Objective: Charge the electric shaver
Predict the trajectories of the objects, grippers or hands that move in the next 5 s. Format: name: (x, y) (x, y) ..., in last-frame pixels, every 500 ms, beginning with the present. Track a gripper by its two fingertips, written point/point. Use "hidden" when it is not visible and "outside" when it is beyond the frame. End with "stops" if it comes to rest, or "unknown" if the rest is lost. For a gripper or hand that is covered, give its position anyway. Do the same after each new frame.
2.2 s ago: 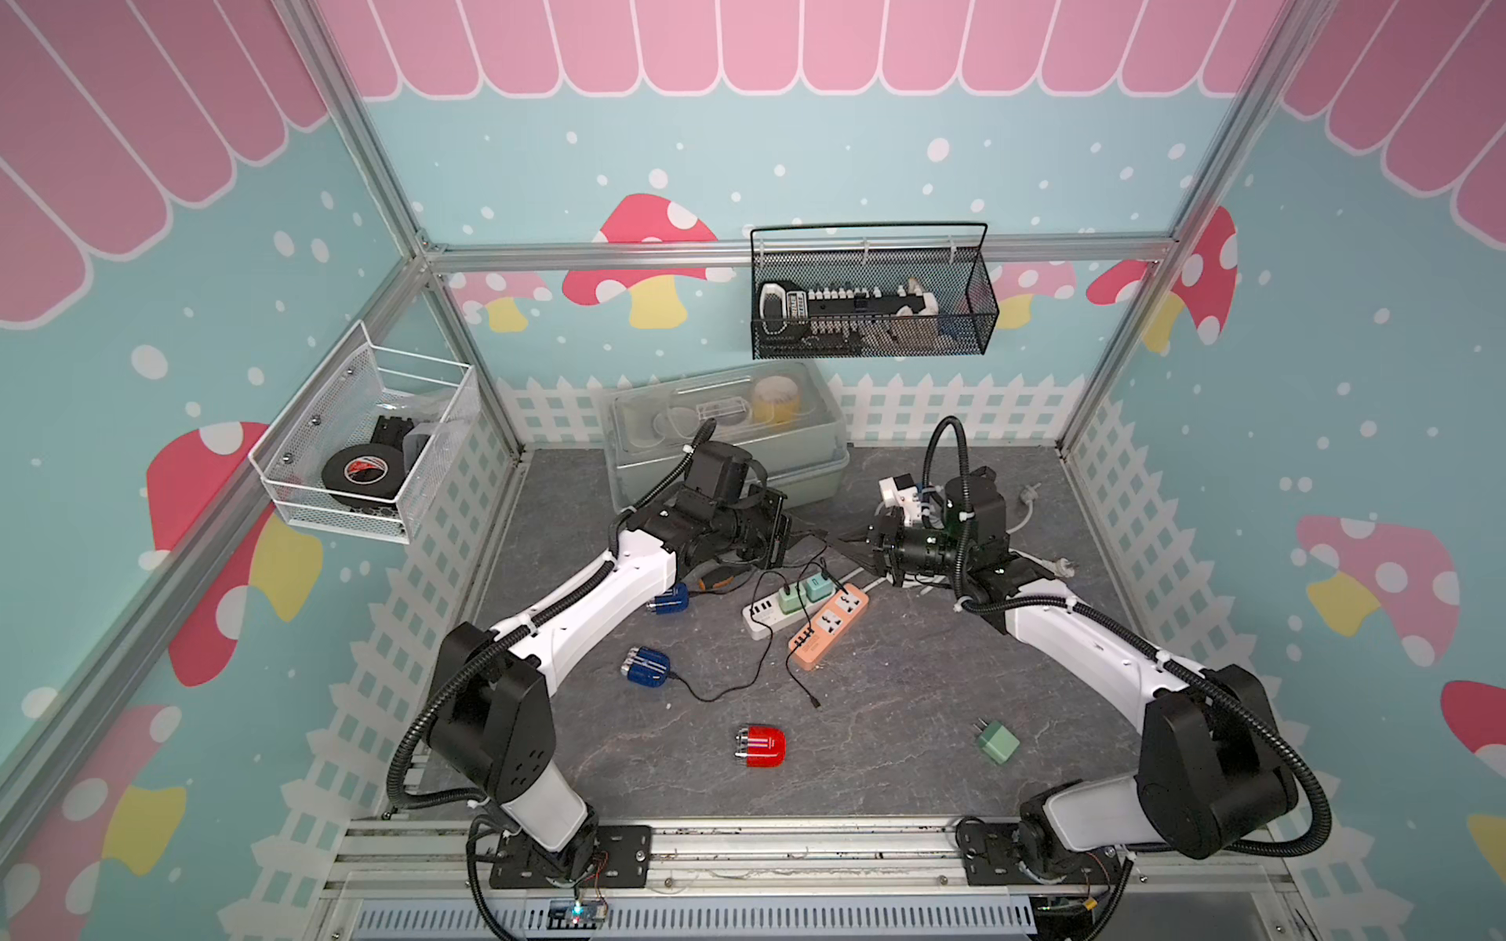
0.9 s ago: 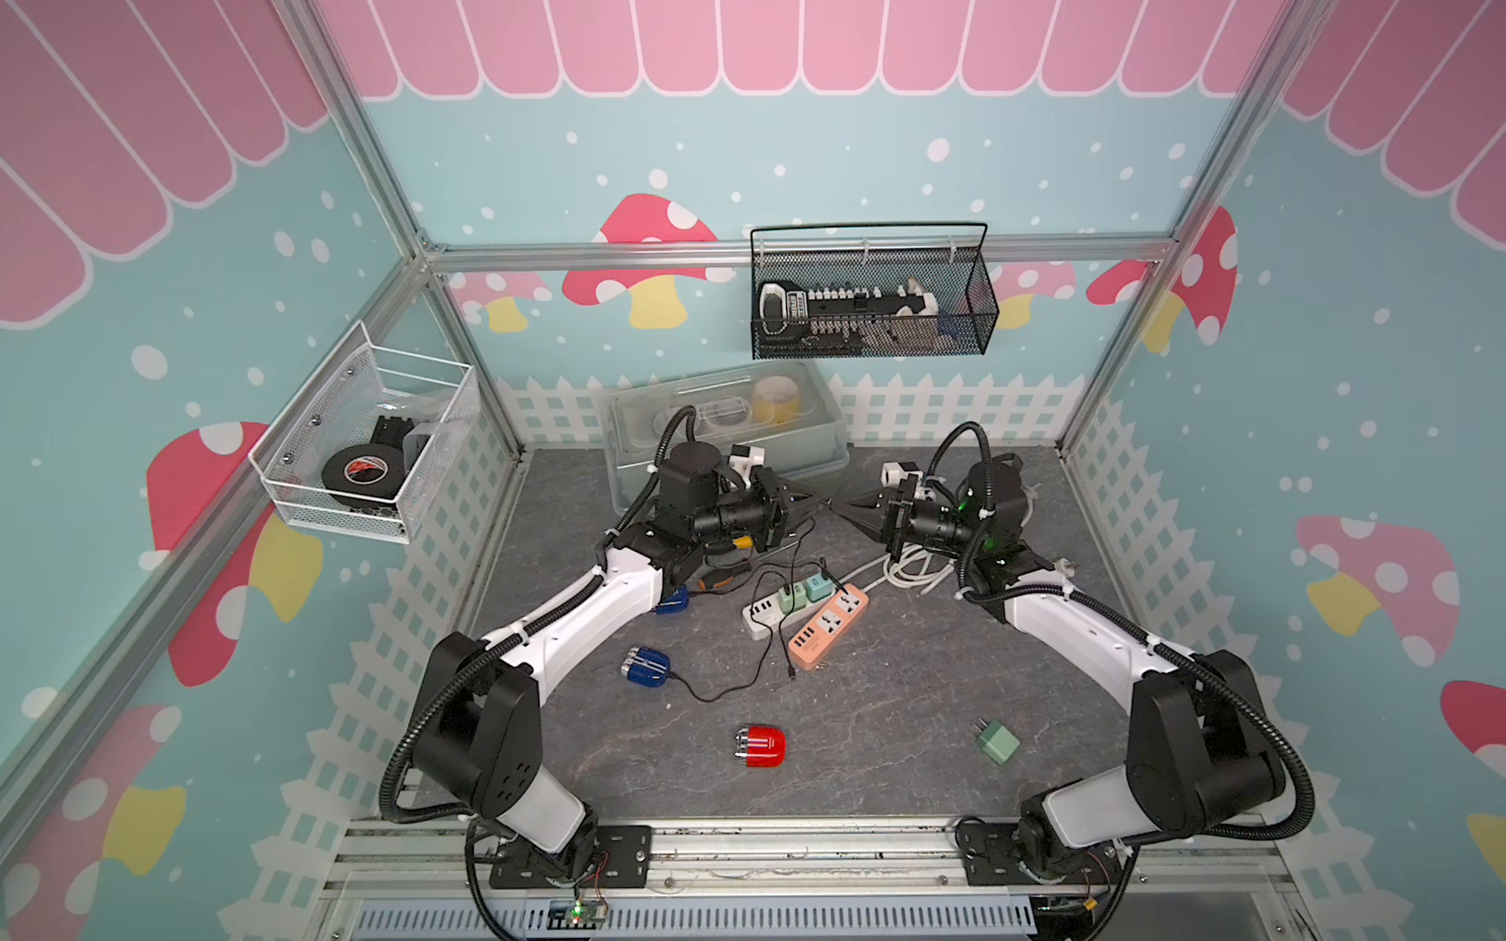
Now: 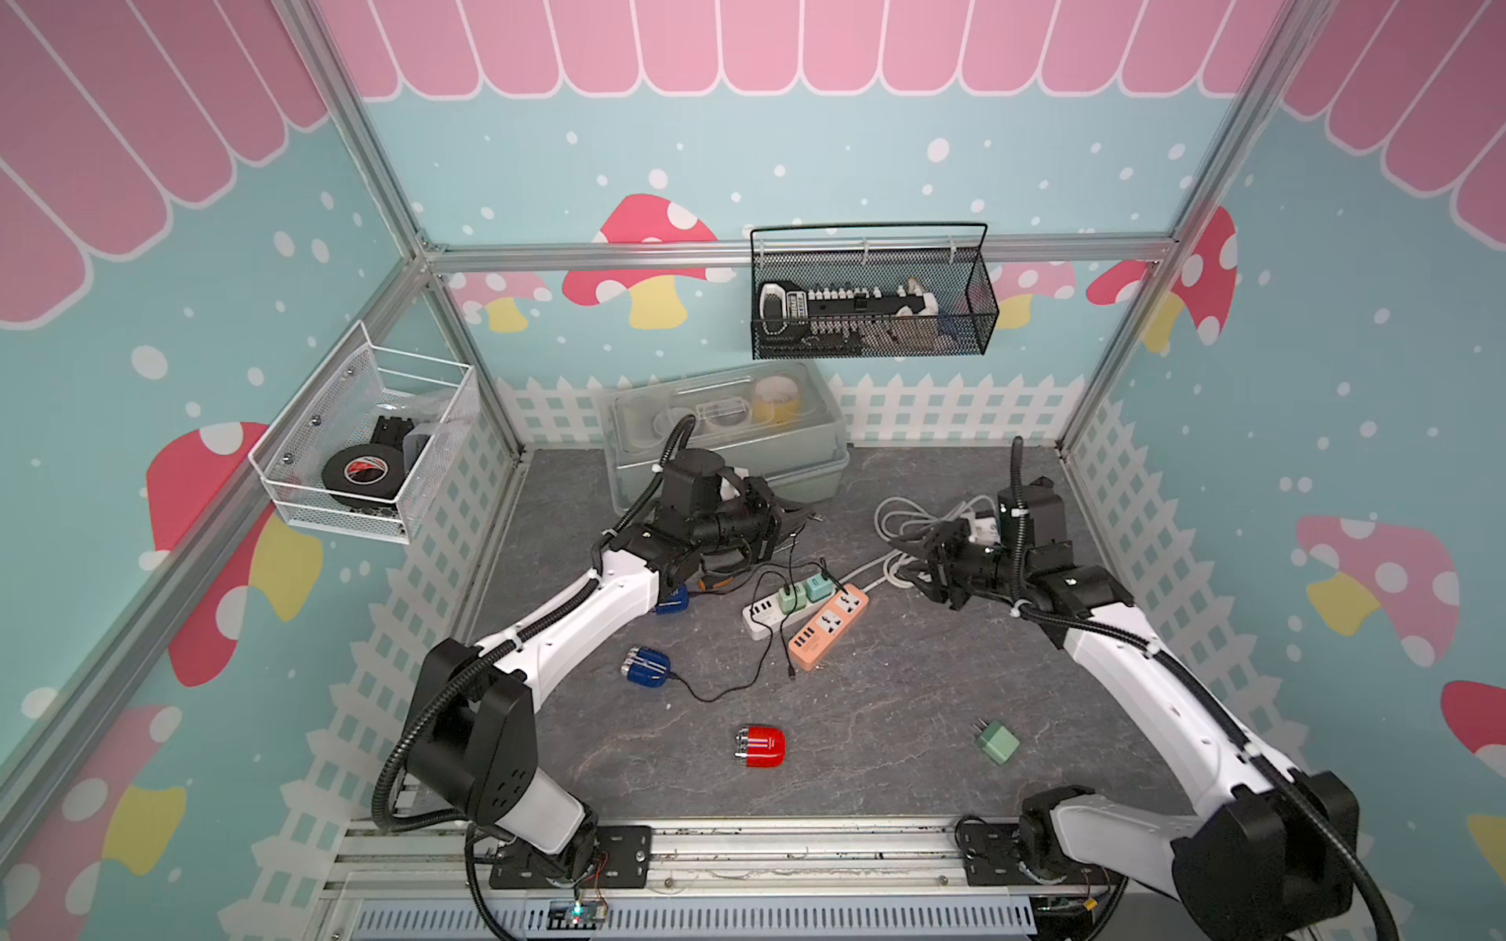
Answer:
green USB charger plug: (998, 741) (998, 741) (998, 741) (998, 741) (979, 718) (948, 675) (917, 632) (913, 624) (915, 626) (915, 626) (891, 556)
robot's left gripper: (811, 512)/(811, 512) (801, 515)/(801, 514) (799, 516)/(800, 515) (799, 517)/(799, 516) (798, 515)/(798, 514) (797, 519)/(797, 518) (791, 516)/(791, 515) (786, 513)/(786, 512) (784, 515)/(784, 514) (782, 513)/(782, 513) (774, 502)/(774, 502)
robot's right gripper: (893, 543)/(900, 568) (971, 721)/(999, 777) (967, 705)/(1003, 766) (968, 700)/(1014, 753) (948, 681)/(986, 729) (897, 603)/(926, 651) (908, 599)/(951, 629) (898, 608)/(942, 610) (901, 624)/(933, 623) (906, 626)/(928, 627) (890, 533)/(903, 549)

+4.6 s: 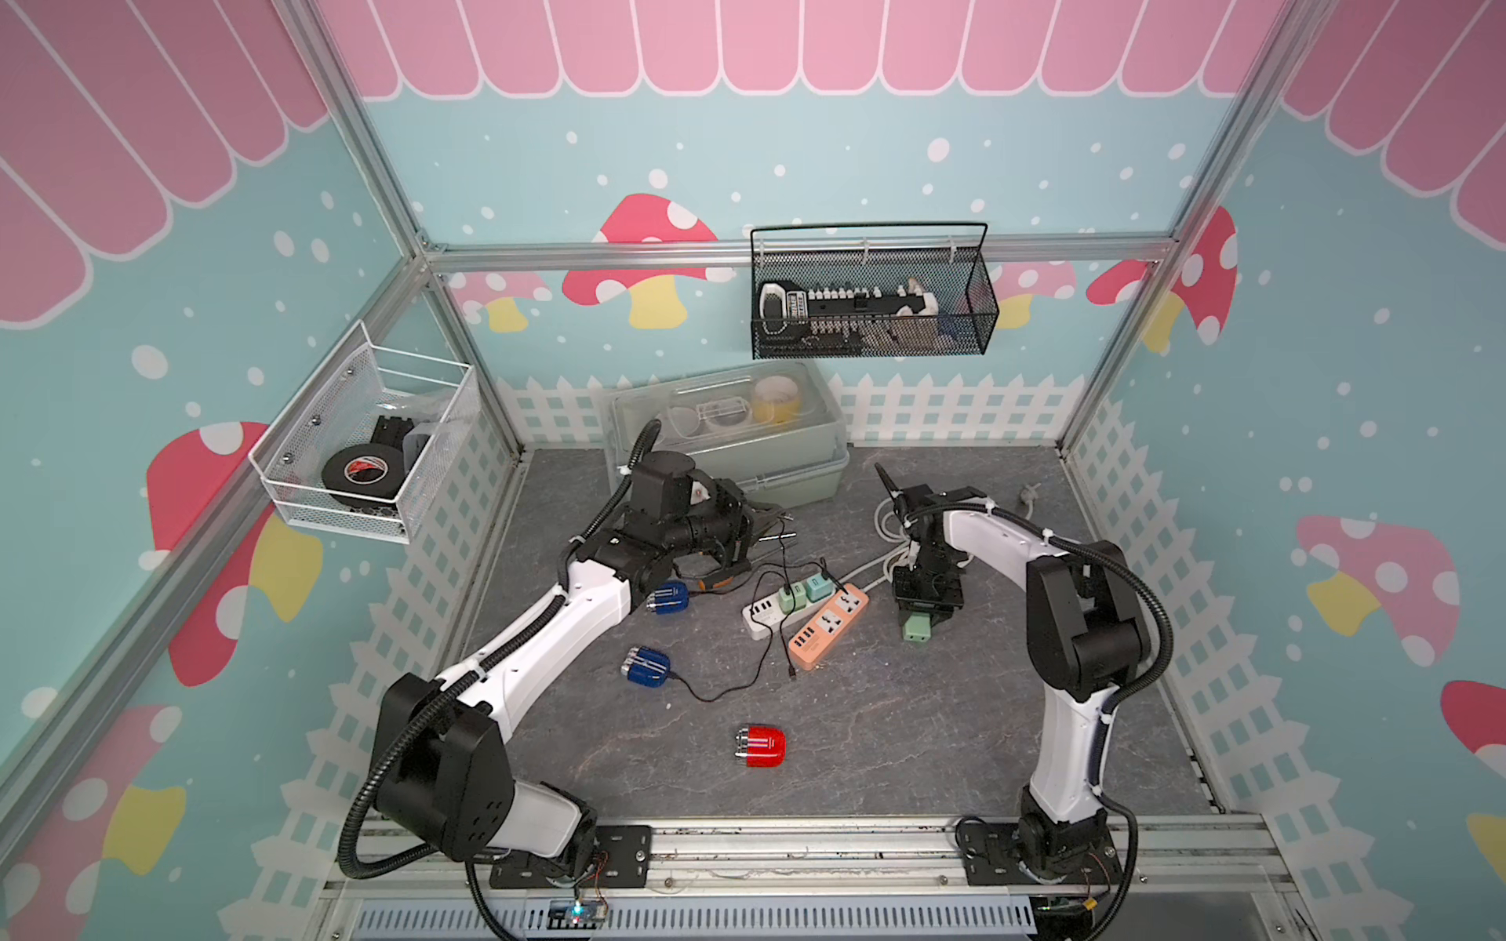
green USB charger plug: (915, 626) (885, 539) (866, 478) (866, 472) (870, 516) (878, 583) (874, 652) (874, 670) (867, 658) (863, 653) (860, 647)
black charging cable: (788, 588) (786, 583) (786, 572) (785, 562) (784, 581) (784, 612) (775, 663) (767, 681) stops
robot's left gripper: (780, 513)/(780, 512) (778, 495)/(778, 494) (810, 474)/(810, 473) (809, 457)/(809, 457) (810, 469)/(810, 468) (834, 548)/(835, 549) (845, 630)/(846, 631) stops
robot's right gripper: (904, 622)/(925, 624) (883, 522)/(891, 541) (873, 461)/(869, 481) (876, 453)/(869, 471) (870, 468)/(865, 486) (874, 569)/(882, 591) (866, 642)/(880, 665) (865, 662)/(881, 683) (859, 651)/(875, 672) (850, 636)/(867, 657) (850, 639)/(866, 661)

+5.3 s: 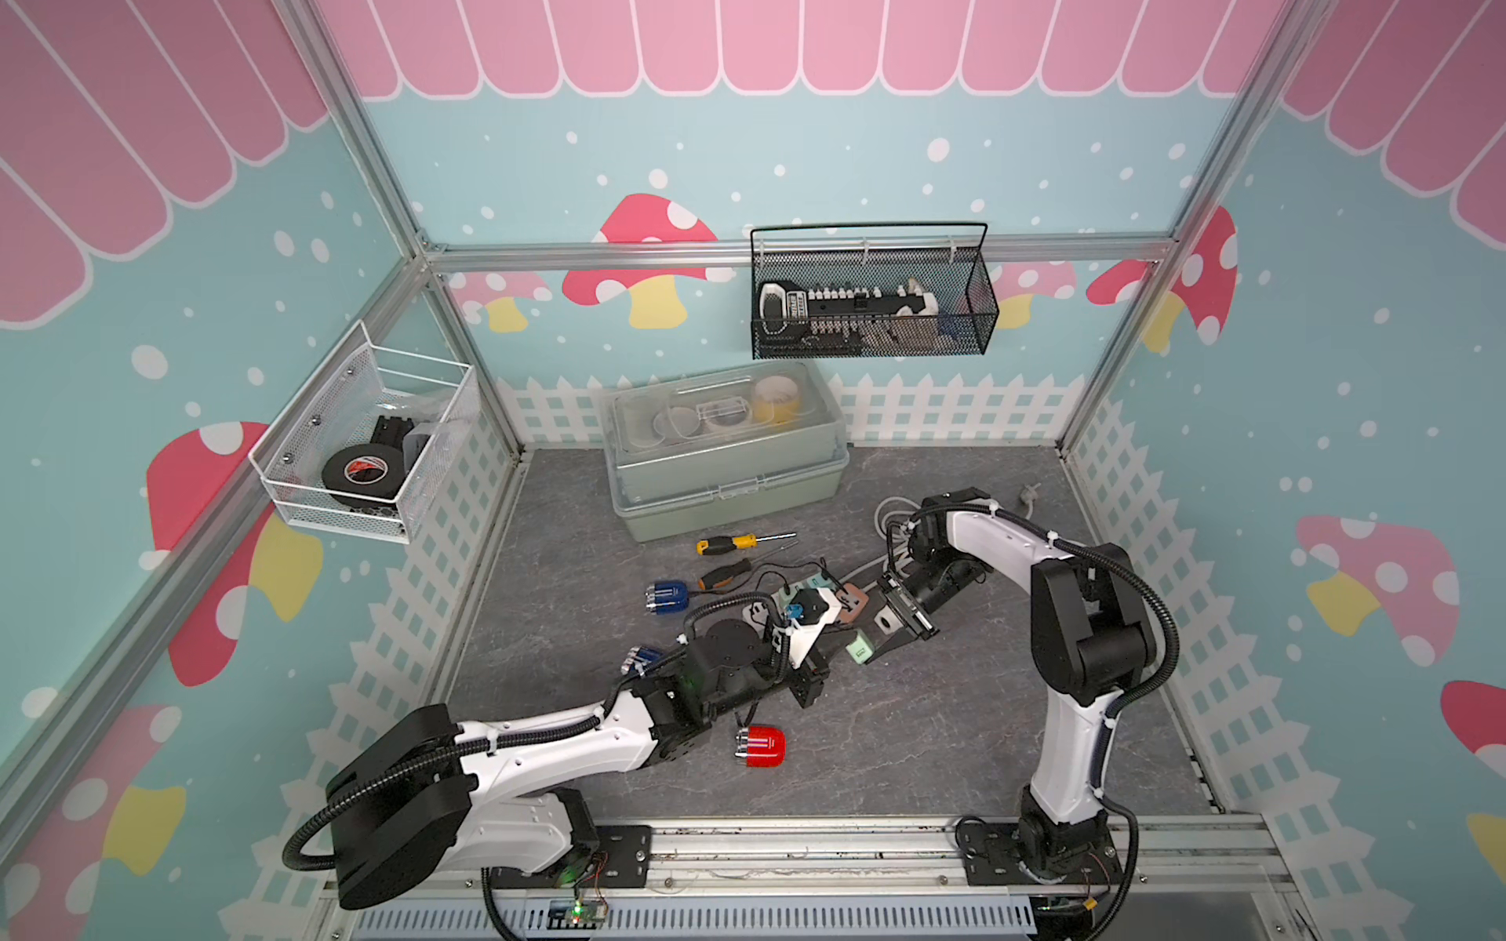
green USB charger plug: (859, 647) (859, 647) (859, 648) (857, 646) (855, 640) (855, 636) (855, 626) (850, 594) (845, 561) (839, 528) (835, 508)
black charging cable: (765, 687) (765, 687) (765, 687) (766, 688) (768, 689) (771, 689) (774, 689) (771, 685) (772, 669) (778, 636) (784, 605)
robot's left gripper: (854, 634)/(855, 635) (854, 634)/(854, 635) (851, 636)/(852, 636) (848, 640)/(849, 640) (851, 637)/(851, 638) (852, 633)/(853, 633) (856, 629)/(857, 629) (814, 614)/(849, 658) (789, 595)/(829, 609) (797, 574)/(826, 568) (820, 524)/(844, 522)
robot's right gripper: (847, 637)/(864, 658) (846, 636)/(863, 657) (846, 636)/(862, 657) (846, 637)/(862, 658) (846, 635)/(862, 656) (845, 625)/(861, 647) (845, 620)/(861, 641) (843, 585)/(858, 608) (844, 560)/(852, 583) (834, 492)/(832, 515) (837, 495)/(834, 519)

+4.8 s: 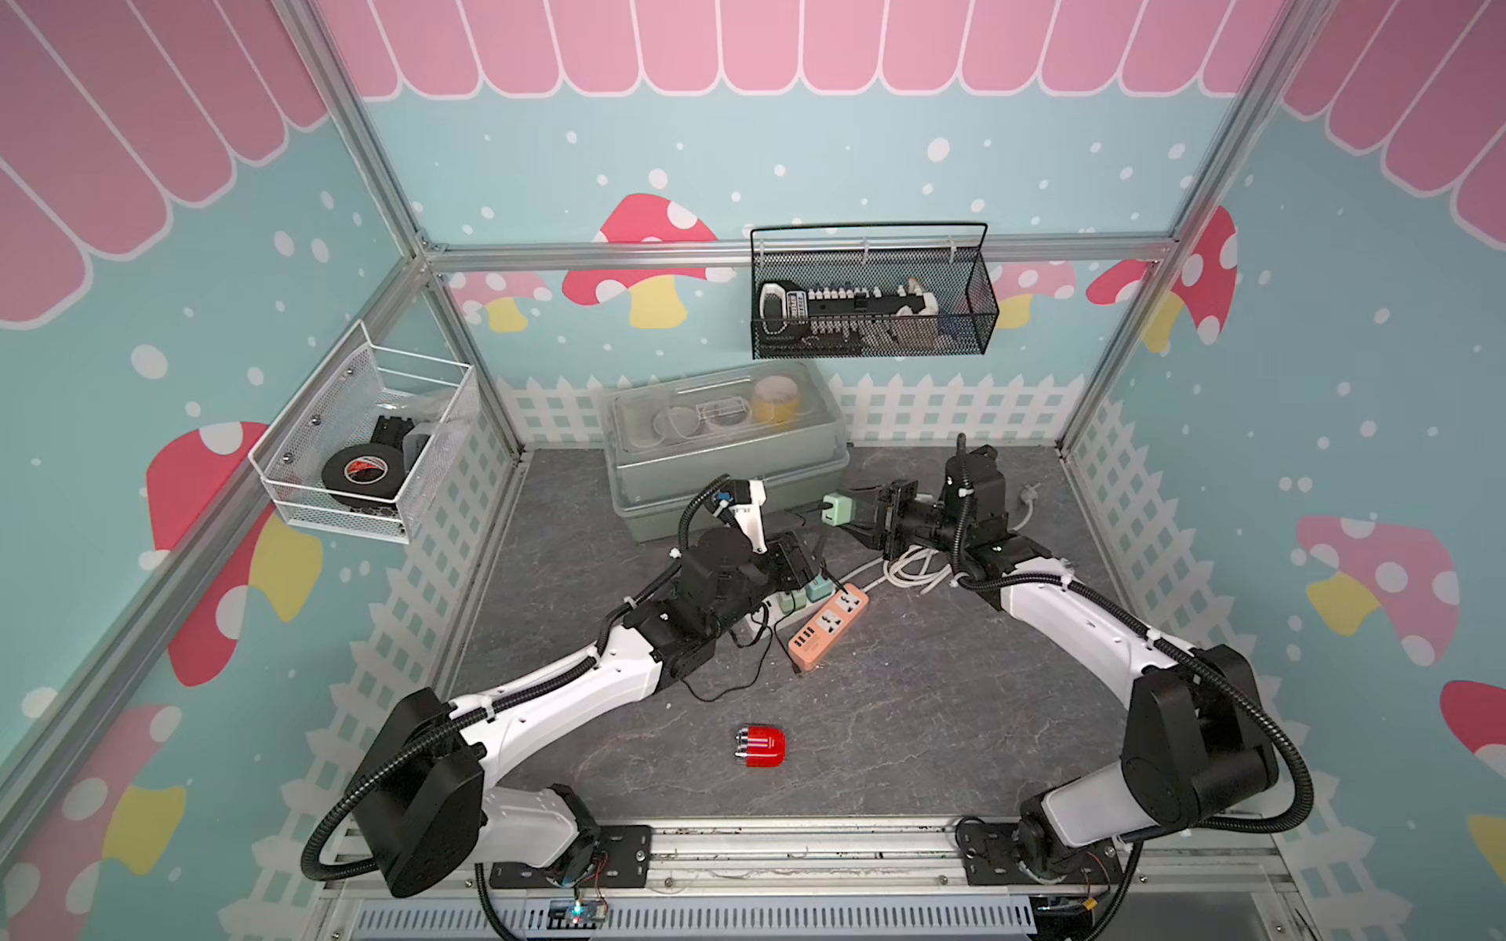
robot's left gripper: (801, 535)/(827, 530) (823, 517)/(847, 517) (827, 518)/(848, 519) (838, 524)/(851, 526) (825, 539)/(838, 541) (813, 607)/(825, 612) (826, 622)/(838, 628) (825, 618)/(836, 624) (827, 618)/(838, 625) (829, 621)/(840, 629) (842, 638)/(853, 645)
robot's right gripper: (839, 493)/(836, 516) (836, 495)/(834, 518) (838, 494)/(835, 518) (842, 503)/(839, 527) (870, 515)/(872, 559) (900, 577)/(935, 592) (928, 622)/(962, 610) stops

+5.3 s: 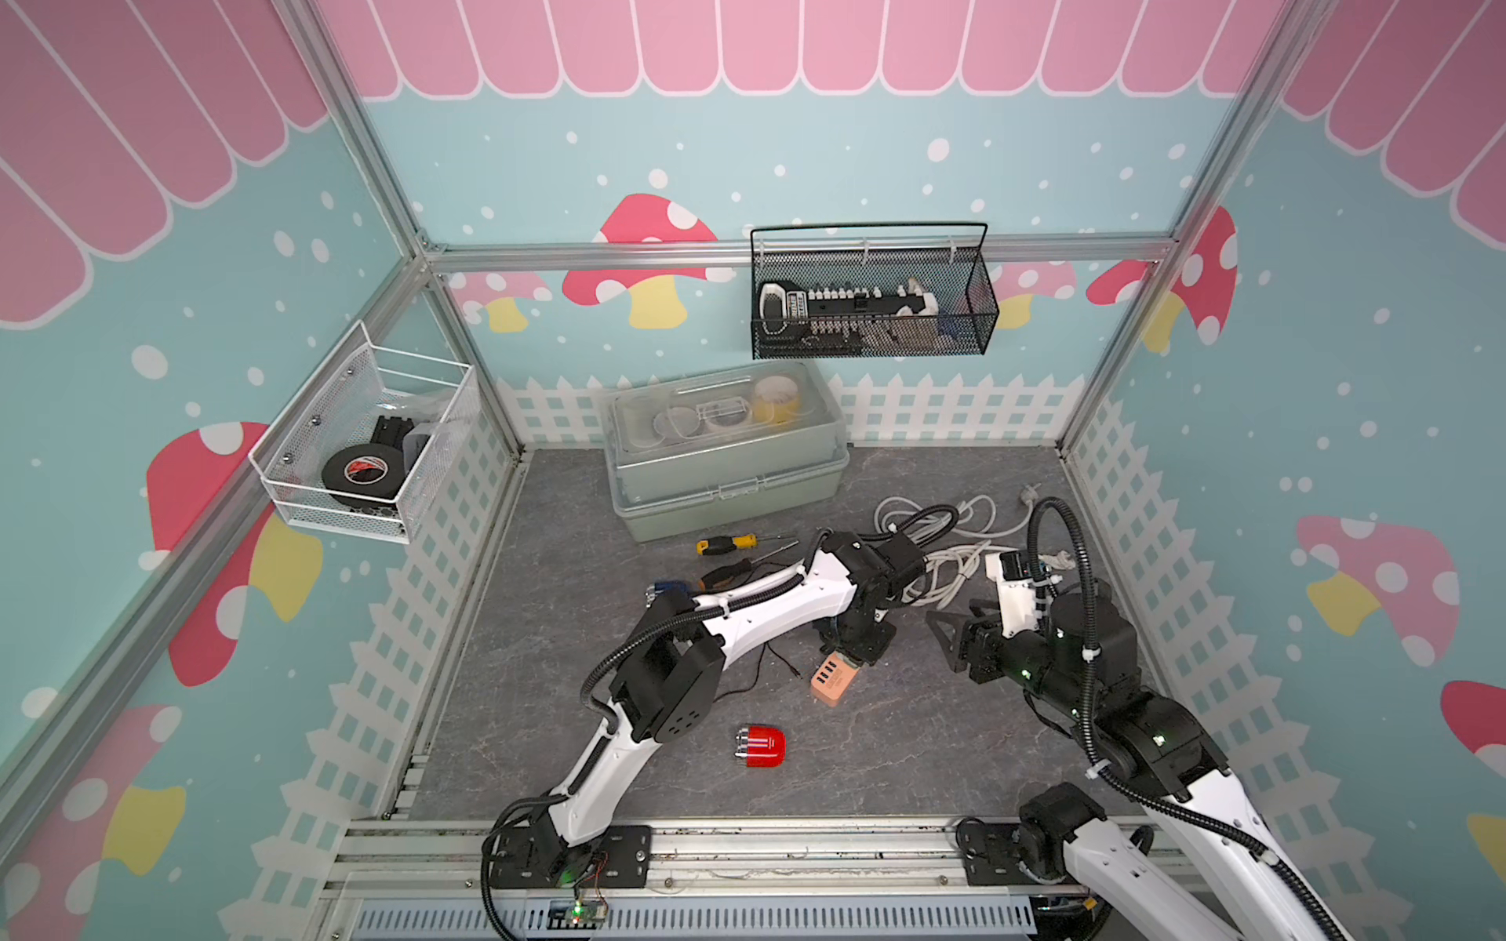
robot's left gripper: (848, 652)/(860, 659) (840, 649)/(869, 666) (837, 641)/(866, 657) (828, 624)/(855, 634) (673, 614)/(692, 602) (635, 635)/(651, 620) (638, 636)/(652, 622) stops
robot's right gripper: (928, 614)/(966, 605) (928, 617)/(973, 609) (931, 607)/(977, 599) (935, 595)/(970, 588) (817, 637)/(836, 618) (791, 677)/(807, 656) (785, 678)/(797, 662) (791, 679)/(798, 670) (784, 675)/(790, 668) stops

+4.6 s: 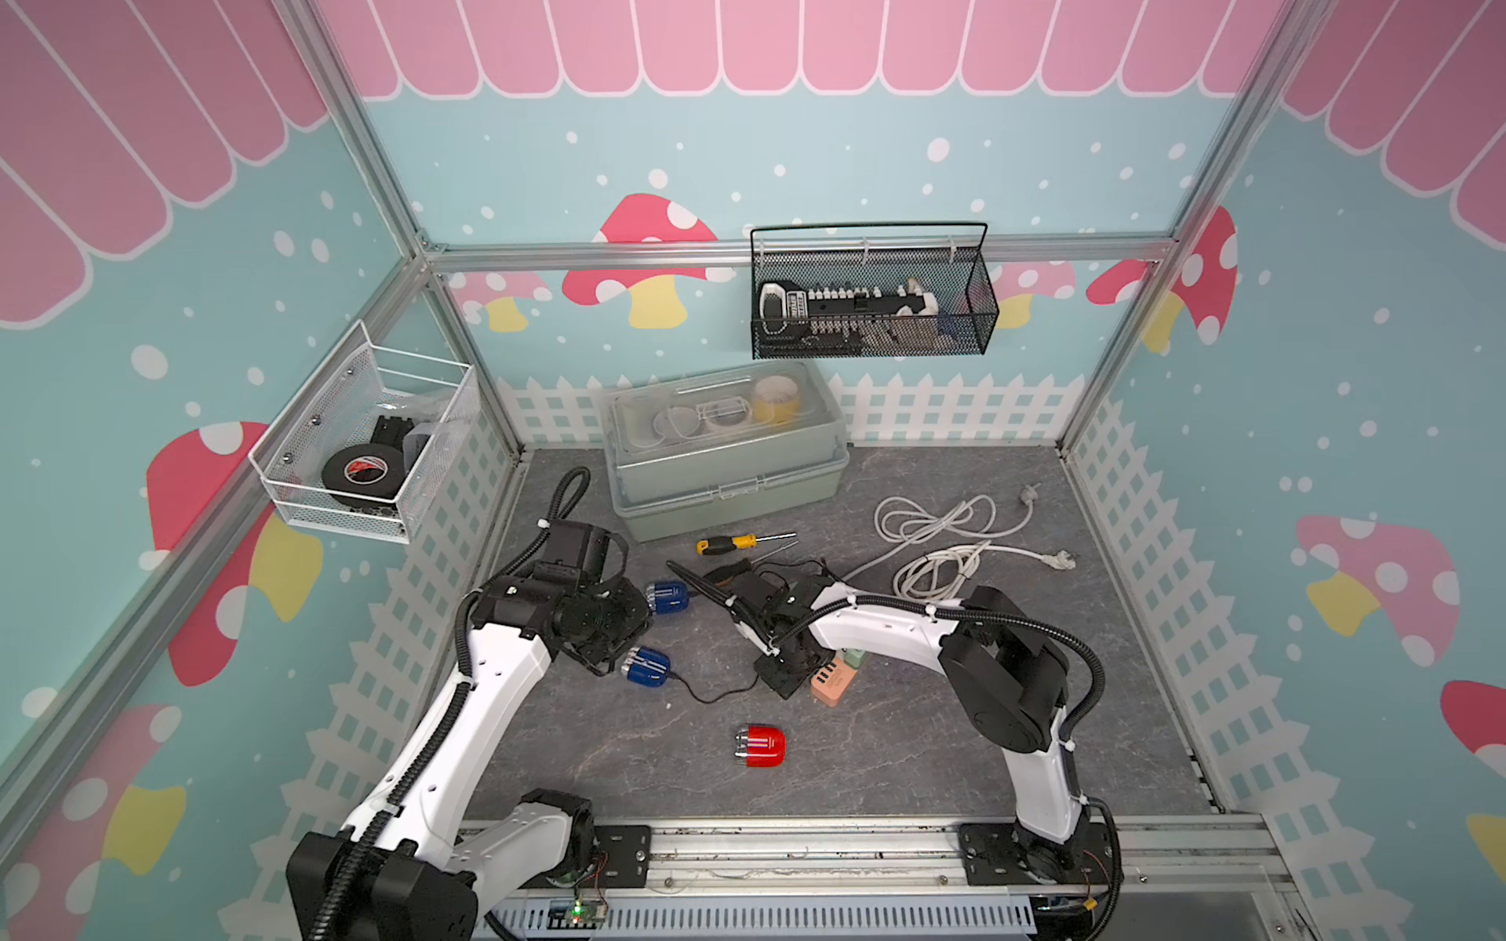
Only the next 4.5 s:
black charging cable: (805, 628) (818, 606) (831, 583) (828, 570) stops
robot's left gripper: (639, 634)/(651, 622) (662, 632)/(676, 620) (743, 572)/(754, 559) (790, 526)/(793, 507) (800, 505)/(799, 488) (805, 497)/(805, 490) (807, 500)/(806, 485) (806, 498)/(806, 486) (806, 489)/(806, 488) (794, 490)/(794, 489)
robot's right gripper: (788, 676)/(788, 676) (782, 647)/(783, 646) (799, 551)/(799, 551) (814, 490)/(814, 491) (815, 479)/(815, 480) (815, 476)/(815, 476) (816, 474)/(816, 475) (815, 484)/(815, 485) (817, 482)/(817, 482) (821, 484)/(818, 507)

